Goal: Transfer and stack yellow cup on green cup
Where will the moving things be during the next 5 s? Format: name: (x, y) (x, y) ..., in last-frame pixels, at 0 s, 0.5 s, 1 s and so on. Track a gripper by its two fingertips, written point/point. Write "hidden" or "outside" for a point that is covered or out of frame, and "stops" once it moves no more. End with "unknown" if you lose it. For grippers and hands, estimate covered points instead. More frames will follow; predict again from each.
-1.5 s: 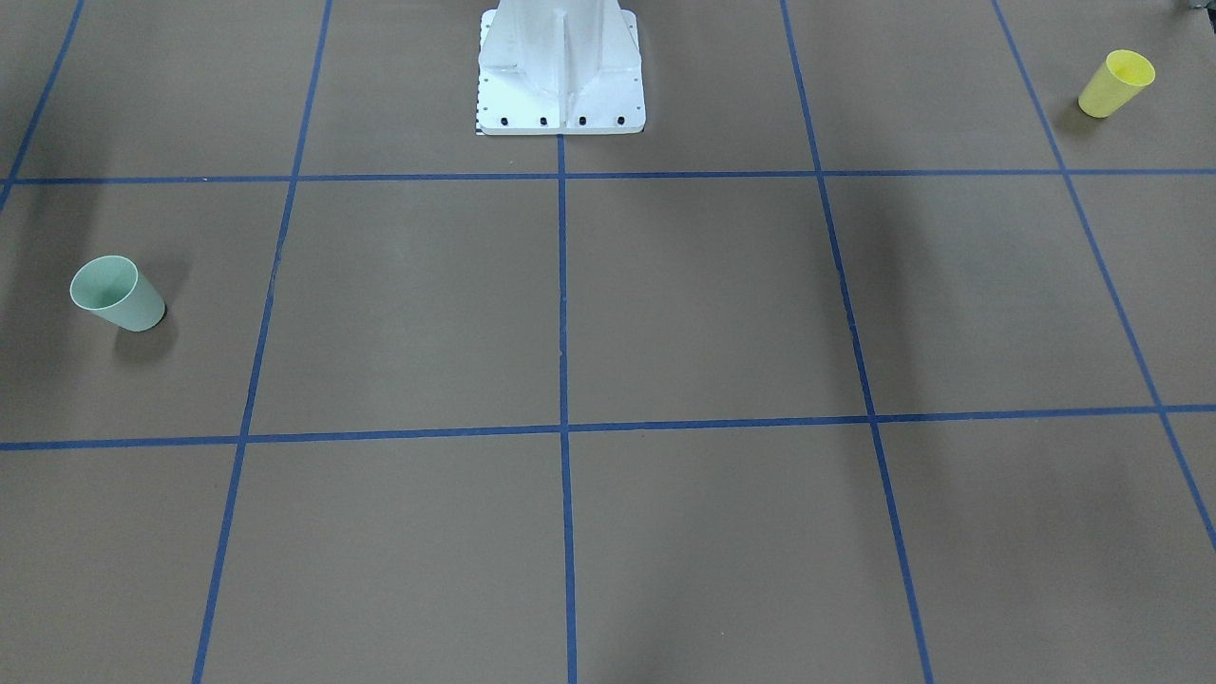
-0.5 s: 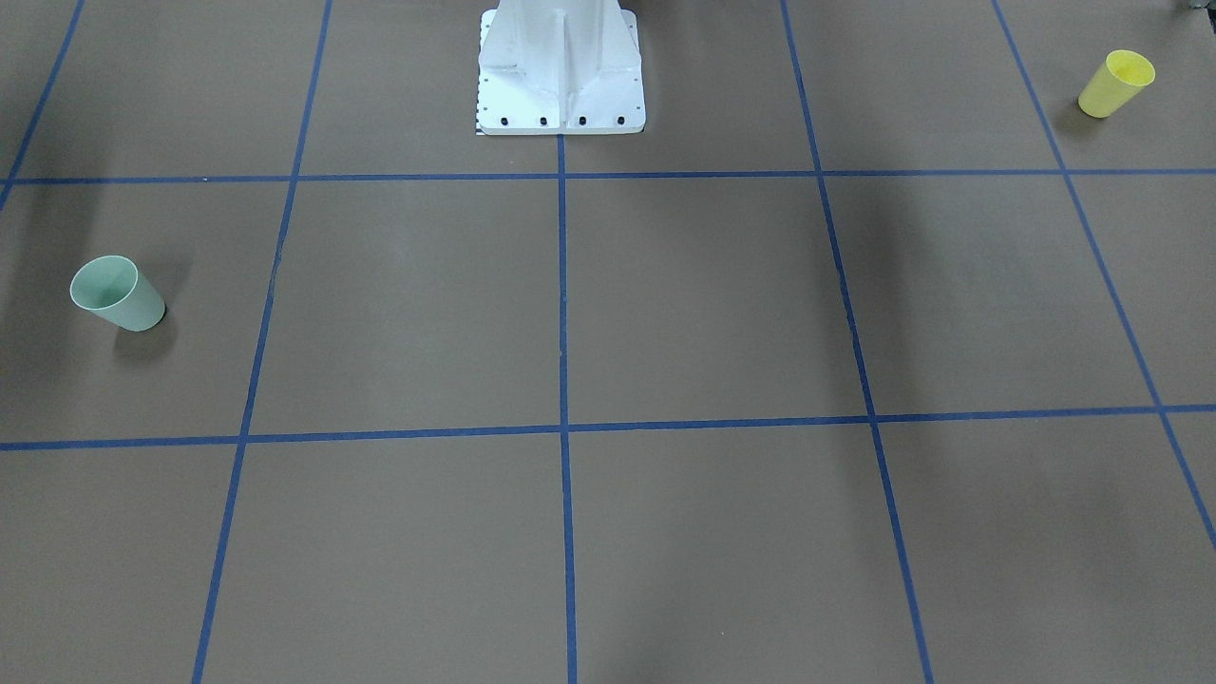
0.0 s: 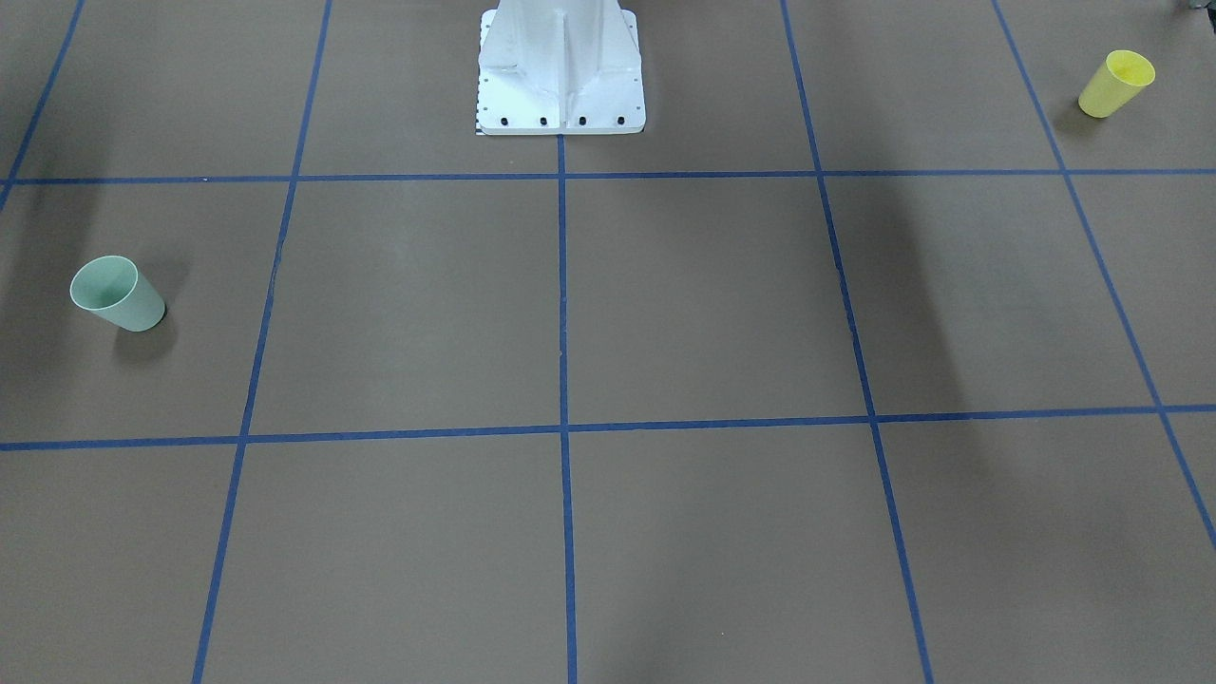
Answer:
robot's left gripper: outside outside outside outside outside outside outside outside outside outside (1209, 118)/outside

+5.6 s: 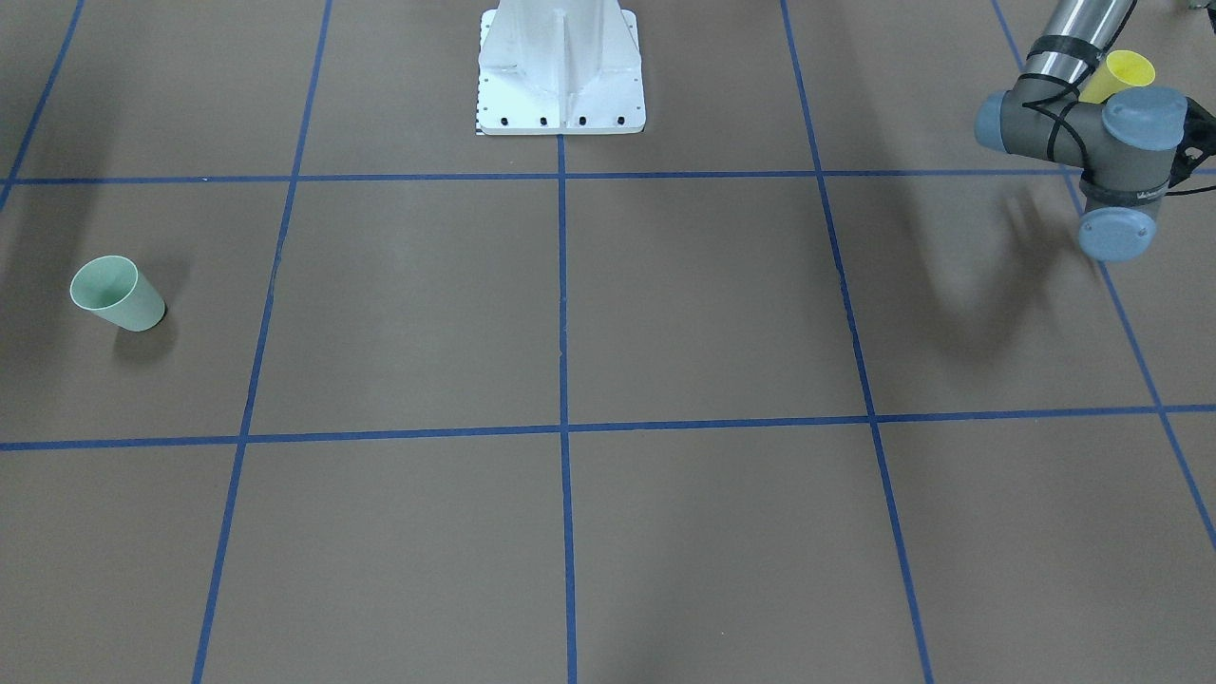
yellow cup: (1115, 84) (1115, 84) (1115, 84) (1115, 84) (1115, 84) (1119, 79) (1129, 66) (1138, 53) (1154, 35) (1178, 10) hidden
robot's left gripper: (1128, 98)/(1171, 135) (1103, 93)/(1150, 120) (1098, 82)/(1145, 104) (1093, 78)/(1140, 98) (1088, 79)/(1134, 94) (1086, 75)/(1132, 89) (1088, 72)/(1128, 85) (1096, 67)/(1129, 79) (1135, 19)/(1168, 36) (1188, 11)/outside outside

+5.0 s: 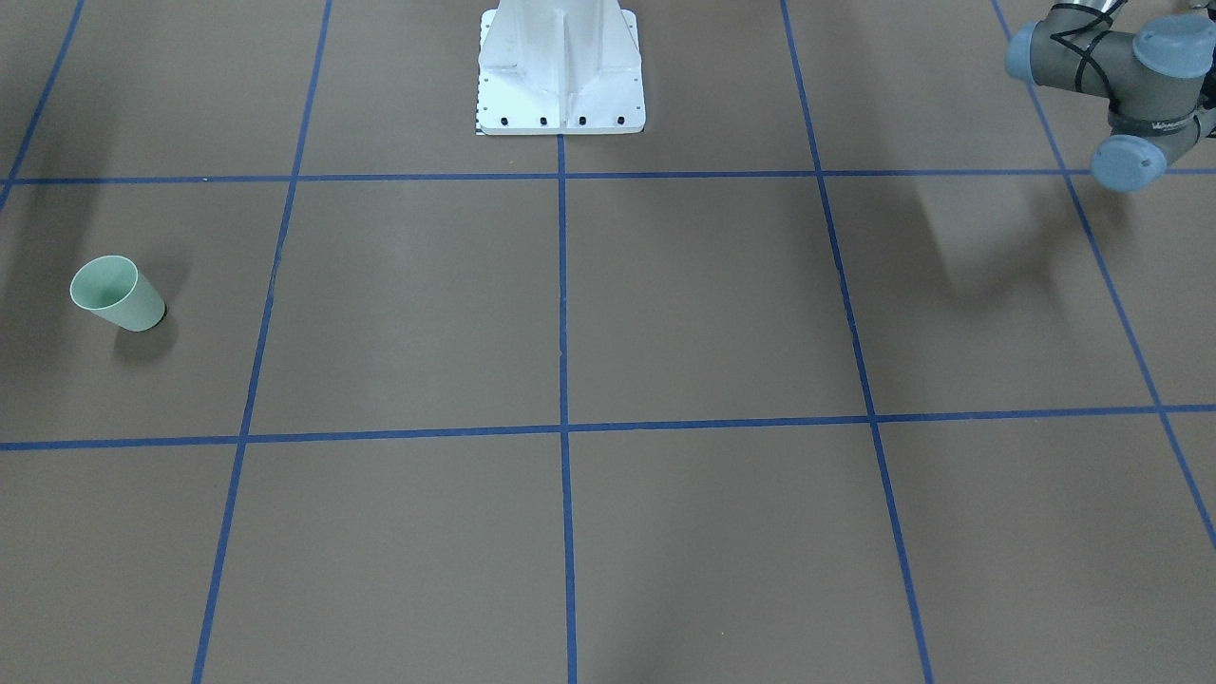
yellow cup: hidden hidden hidden hidden hidden hidden hidden (1099, 331) (923, 289) (751, 245) (653, 163)
robot's left gripper: outside outside outside outside outside outside outside (1146, 378)/(1072, 374) (948, 362)/(884, 341) (751, 289)/(707, 248) (633, 204)/(613, 157)

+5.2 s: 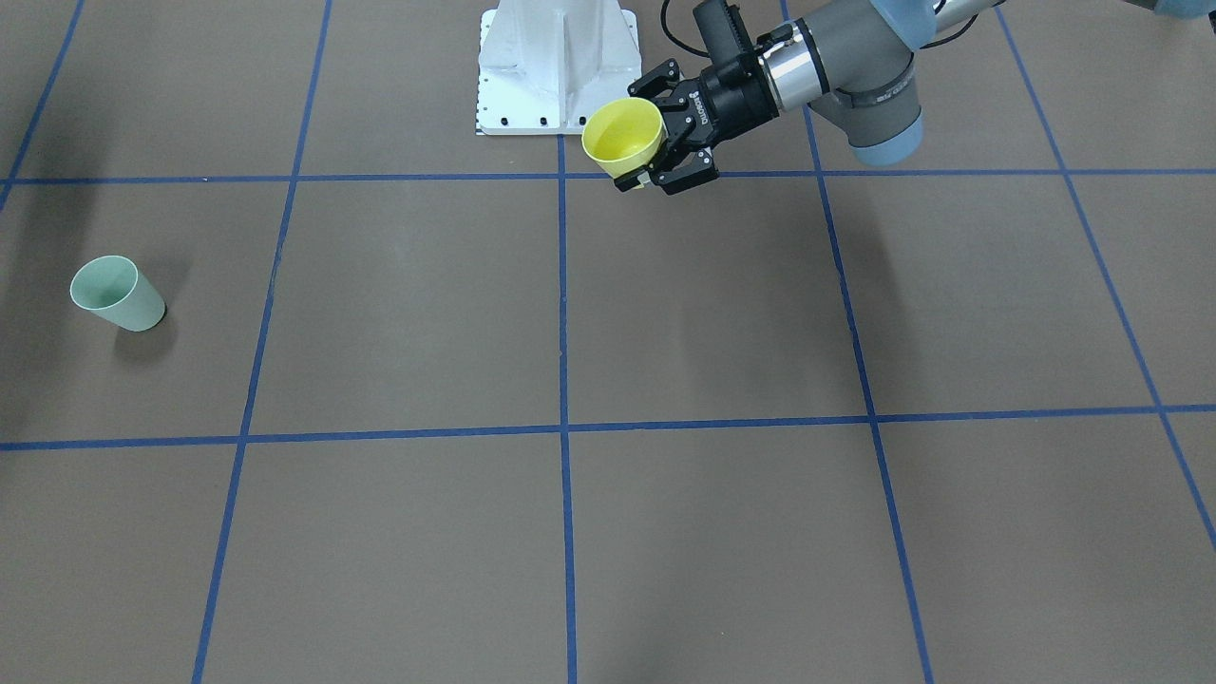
yellow cup: (623, 139) (614, 128) (607, 124) (603, 130) (600, 133) (599, 133) (599, 133) (599, 133) (599, 130) stops
robot's left gripper: (617, 182)/(603, 136) (598, 158)/(591, 113) (598, 167)/(590, 122) (596, 176)/(588, 131) (591, 173)/(583, 129) (590, 175)/(582, 131) (589, 173)/(581, 128) (590, 173)/(581, 129) (590, 172)/(581, 127) stops
robot's right gripper: outside outside (4, 211)/outside (274, 175)/(202, 223) (466, 140)/(394, 176) (568, 95)/(491, 124) (604, 104)/(527, 126) (601, 116)/(526, 136) (600, 122)/(525, 141) (605, 114)/(531, 135) (605, 114)/(535, 134)

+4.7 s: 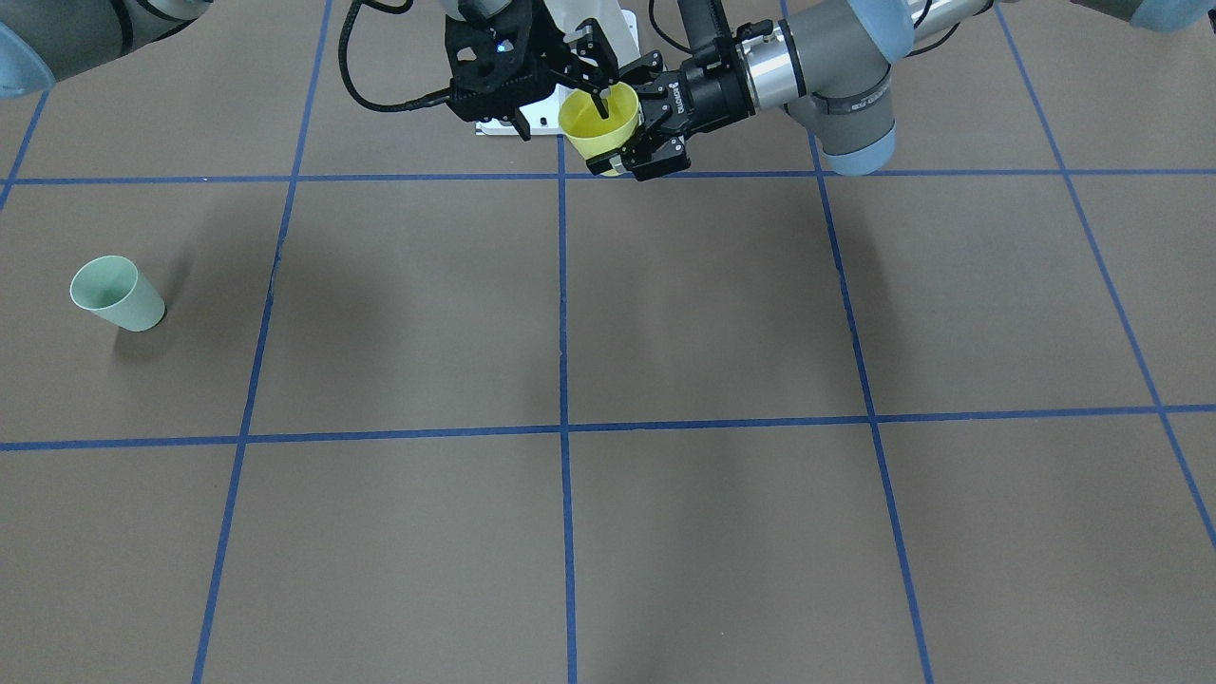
yellow cup: (599, 124) (599, 121) (599, 119) (600, 117) (600, 116) (554, 148) (502, 182) (392, 232) (276, 263) (153, 265) (86, 264)
robot's left gripper: (589, 163)/(581, 119) (587, 160)/(580, 116) (589, 157)/(582, 113) (588, 152)/(581, 108) (592, 151)/(581, 87) (596, 154)/(585, 90) (606, 165)/(591, 101) (677, 233)/(642, 173) (833, 317)/(776, 272) (996, 348)/(926, 312) (1149, 347)/(1068, 312)
robot's right gripper: (607, 112)/(533, 133) (603, 116)/(537, 134) (583, 126)/(564, 131) (575, 129)/(571, 130) (573, 124)/(570, 125) (549, 128)/(545, 129) (476, 183)/(473, 183) (373, 239)/(369, 239) (249, 268)/(246, 268) (125, 270)/(121, 270) (35, 260)/(31, 261)

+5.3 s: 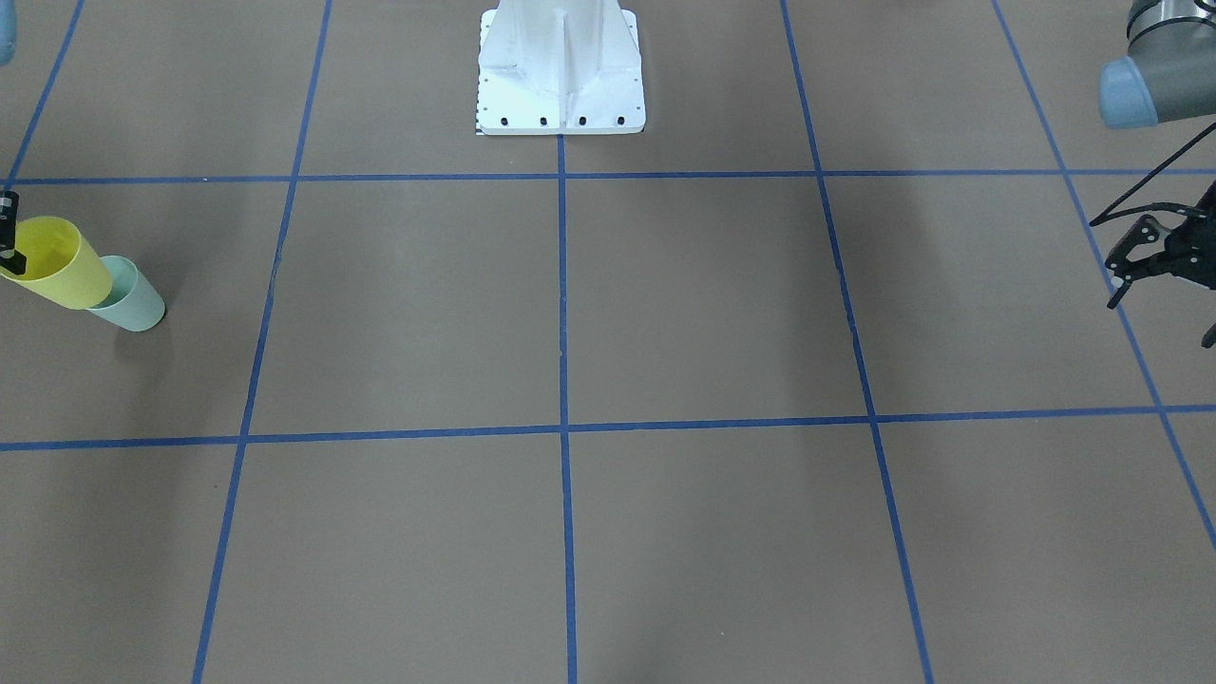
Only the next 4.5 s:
yellow cup: (57, 262) (55, 262) (56, 263) (80, 273) (105, 282) stops
robot's left gripper: (1200, 343)/(1114, 307) (1214, 338)/(1127, 303) (1214, 336)/(1128, 299) outside/(1131, 298) outside/(1134, 296) outside/(1142, 293) outside outside outside outside
robot's right gripper: (23, 264)/(19, 265) (16, 271)/(12, 272) (22, 264)/(18, 265) (39, 261)/(35, 262) (51, 259)/(46, 261) (76, 249)/(7, 268) outside outside outside outside

